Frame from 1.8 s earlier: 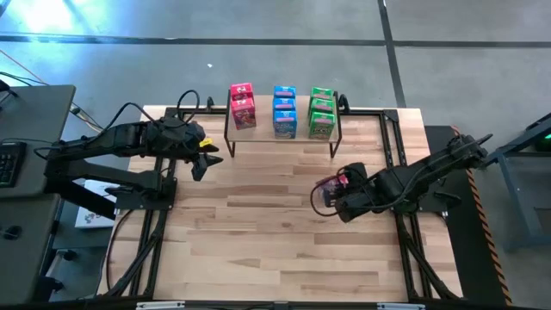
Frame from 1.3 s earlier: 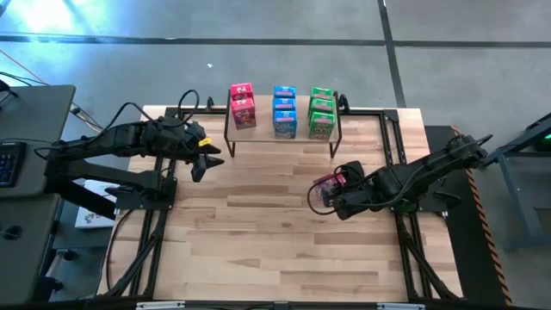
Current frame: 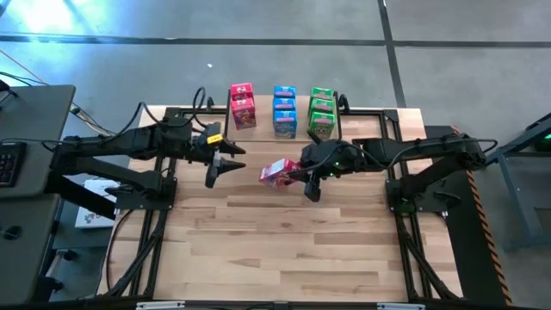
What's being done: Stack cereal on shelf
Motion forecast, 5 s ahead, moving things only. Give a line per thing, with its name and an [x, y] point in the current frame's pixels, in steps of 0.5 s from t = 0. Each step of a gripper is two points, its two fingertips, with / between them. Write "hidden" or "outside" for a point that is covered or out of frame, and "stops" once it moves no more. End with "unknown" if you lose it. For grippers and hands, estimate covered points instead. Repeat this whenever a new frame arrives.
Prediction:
pink cereal box: [281, 174] [281, 179] [287, 186] [294, 189] [297, 191] stops
robot's left gripper: [245, 153]/[245, 164] [258, 160]/[258, 172] stops
robot's right gripper: [290, 176]/[291, 169] [290, 177]/[291, 170] [294, 188]/[295, 181] [298, 192]/[299, 185] [300, 190]/[301, 183] [301, 192]/[301, 185] [301, 195]/[302, 183] [305, 176]/[307, 161] [332, 160]/[336, 145] [355, 168]/[355, 154] [354, 182]/[352, 168]

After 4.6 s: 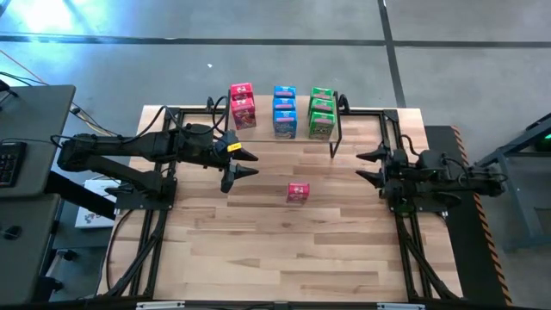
robot's left gripper: [258, 160]/[259, 172] [258, 160]/[258, 172] [258, 160]/[258, 172] [258, 160]/[258, 172] [258, 160]/[259, 171] [261, 157]/[261, 169] [274, 162]/[273, 174] [289, 176]/[288, 188] [294, 182]/[294, 197] stops
robot's right gripper: [356, 171]/[356, 156] [353, 183]/[350, 169] [348, 183]/[346, 170] stops

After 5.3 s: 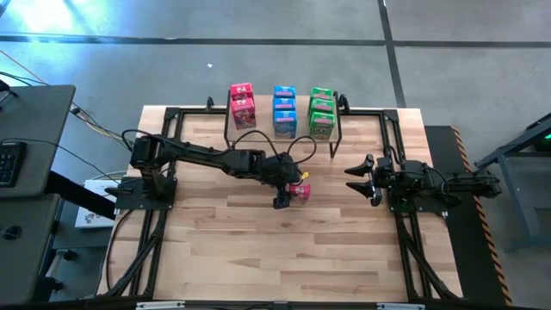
pink cereal box: [299, 193] [299, 192] [298, 192] [298, 193] [282, 189] [255, 162] [248, 140] [244, 127] stops
robot's left gripper: [296, 178]/[297, 195] [296, 181]/[297, 197] [297, 184]/[297, 198] [297, 189]/[297, 196] [282, 183]/[281, 191] [254, 155]/[254, 163] [246, 131]/[246, 140] [242, 119]/[243, 127] stops

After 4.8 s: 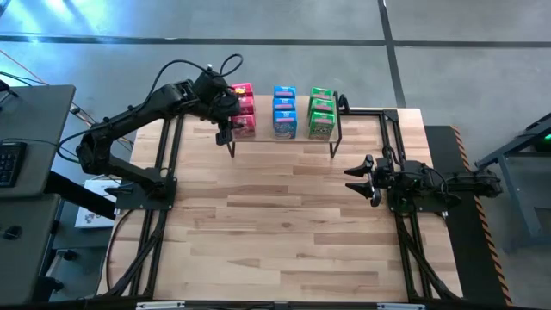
robot's left gripper: [241, 119]/[242, 127] [240, 117]/[241, 128] [239, 113]/[241, 124] [236, 106]/[238, 118] [227, 123]/[226, 134] [220, 159]/[217, 171] [212, 176]/[210, 187] [213, 178]/[211, 189] stops

